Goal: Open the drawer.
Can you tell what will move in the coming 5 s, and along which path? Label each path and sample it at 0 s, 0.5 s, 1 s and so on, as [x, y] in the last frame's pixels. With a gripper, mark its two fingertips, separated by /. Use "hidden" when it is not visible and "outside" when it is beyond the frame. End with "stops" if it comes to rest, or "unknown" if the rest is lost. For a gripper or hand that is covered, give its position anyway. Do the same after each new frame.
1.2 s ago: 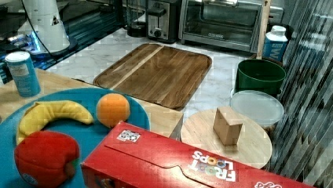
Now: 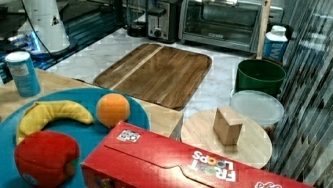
black robot gripper: outside outside [149, 31]/[170, 25] [138, 41]/[159, 33] [131, 64]/[152, 54] [127, 90]/[146, 78] [124, 97]/[144, 86] [123, 100]/[143, 89] [123, 100]/[145, 90] [124, 99]/[147, 91] [124, 99]/[149, 91]

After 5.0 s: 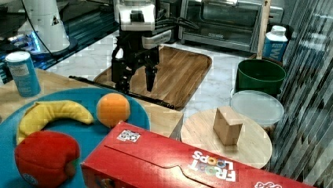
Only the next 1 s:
wooden drawer with black handle: [96, 119] [110, 106] [124, 93]
black robot gripper: [124, 99]/[149, 91] [136, 87]/[157, 80] [148, 75]/[165, 68]

